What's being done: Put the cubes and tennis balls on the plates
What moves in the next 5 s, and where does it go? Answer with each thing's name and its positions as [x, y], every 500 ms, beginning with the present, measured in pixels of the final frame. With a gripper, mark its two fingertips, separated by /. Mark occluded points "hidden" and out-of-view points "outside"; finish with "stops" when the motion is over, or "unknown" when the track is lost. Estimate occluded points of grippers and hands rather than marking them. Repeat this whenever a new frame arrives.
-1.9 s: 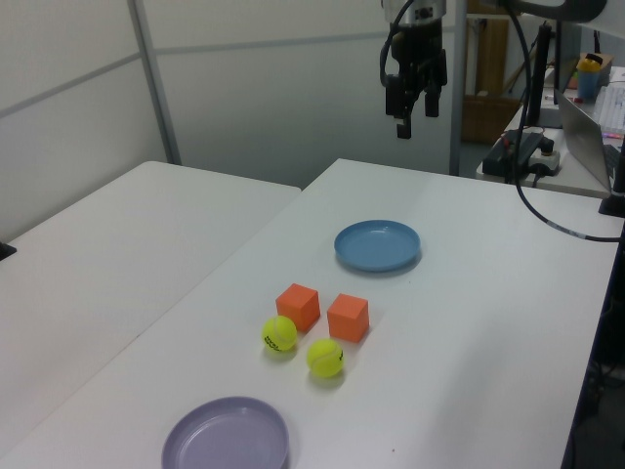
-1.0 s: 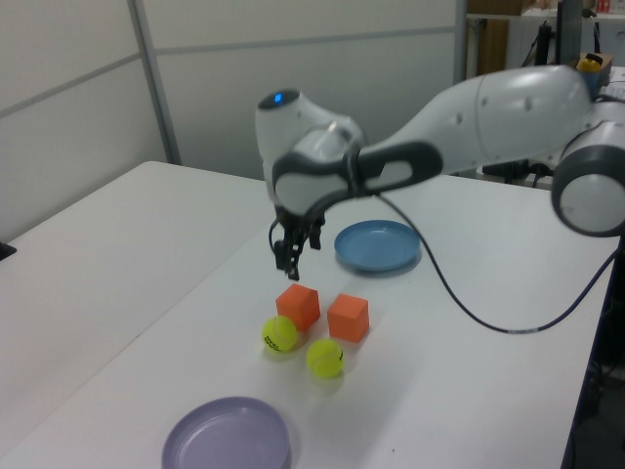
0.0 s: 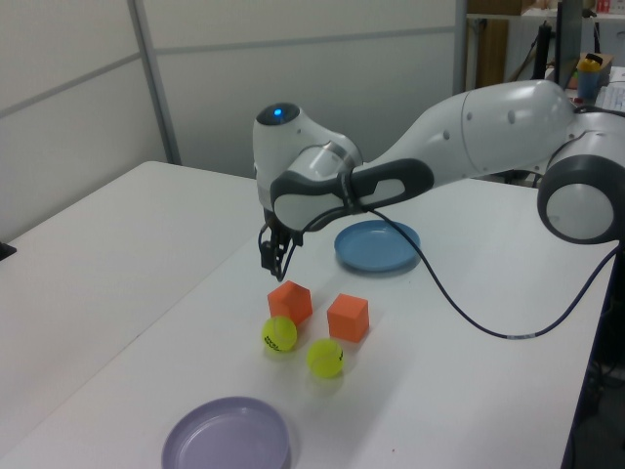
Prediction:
orange cube: [290, 304] [290, 304] [289, 305] [293, 298] [295, 288] [296, 286] [296, 286] [296, 285] [312, 274] [353, 249] [373, 243]
gripper: [299, 246]/[279, 275] [299, 275]/[280, 305] [298, 288]/[283, 315] [295, 294]/[289, 307] [295, 267]/[285, 283] [310, 243]/[291, 275] [319, 258]/[302, 290] [313, 264]/[298, 296] [309, 266]/[298, 288] [363, 222]/[349, 241] [389, 221]/[367, 246]

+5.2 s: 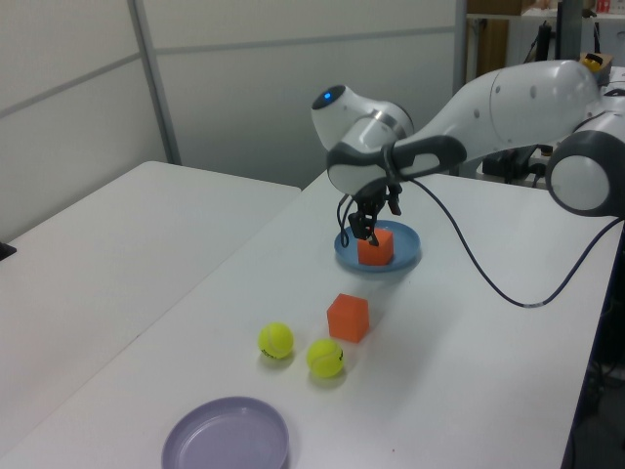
orange cube: [348, 318] [348, 318] [348, 317] [350, 314] [345, 297] [336, 244] [359, 228] [363, 232] stops
gripper: [398, 215]/[377, 243] [351, 246]/[335, 280] [353, 280]/[341, 315] [356, 291]/[346, 327] [350, 296]/[343, 320] [341, 221]/[327, 240] [365, 216]/[351, 233] [369, 203]/[345, 227] [301, 233]/[277, 260] [278, 299]/[259, 334] [282, 323]/[266, 360]

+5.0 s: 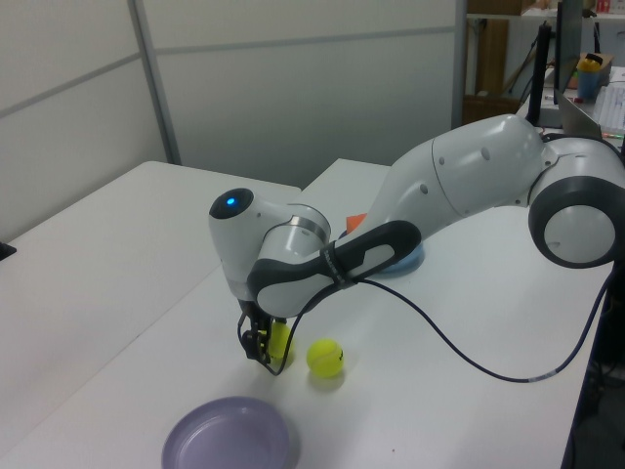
yellow tennis ball: [275, 341] [260, 347] [223, 387] [224, 420] [227, 426] [228, 423] [228, 423] [228, 423] [209, 430] [186, 439] [185, 442]
yellow tennis ball: [325, 359] [325, 359] [325, 359] [325, 359] [325, 359] [325, 359] [325, 359] [289, 369] [255, 406] [242, 440] [241, 444]
gripper: [282, 323]/[266, 360] [267, 337]/[256, 365] [223, 377]/[210, 409] [228, 395]/[211, 439] [285, 363]/[274, 413] [323, 334]/[315, 378] [337, 339]/[332, 380] [300, 343]/[295, 375] [255, 397]/[248, 434] [247, 396]/[235, 449] [283, 239]/[258, 278]

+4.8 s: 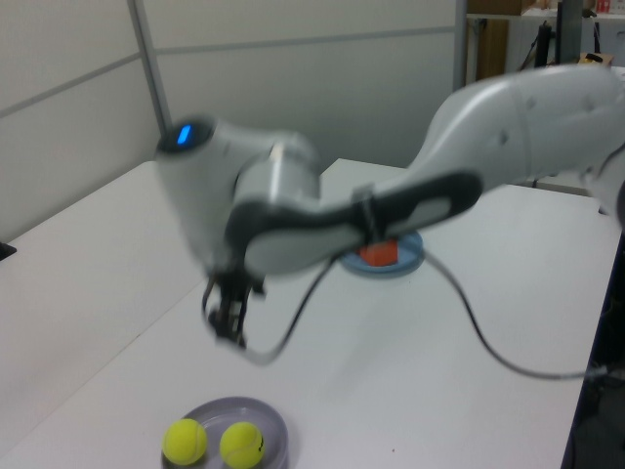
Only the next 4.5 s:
gripper: [258, 301]/[239, 347] [347, 171]/[319, 199] [427, 133]/[393, 153] [461, 121]/[425, 138] [466, 119]/[429, 136] [467, 119]/[430, 135] [466, 119]/[429, 135] [462, 121]/[425, 136] [461, 121]/[424, 135] [450, 121]/[416, 136]

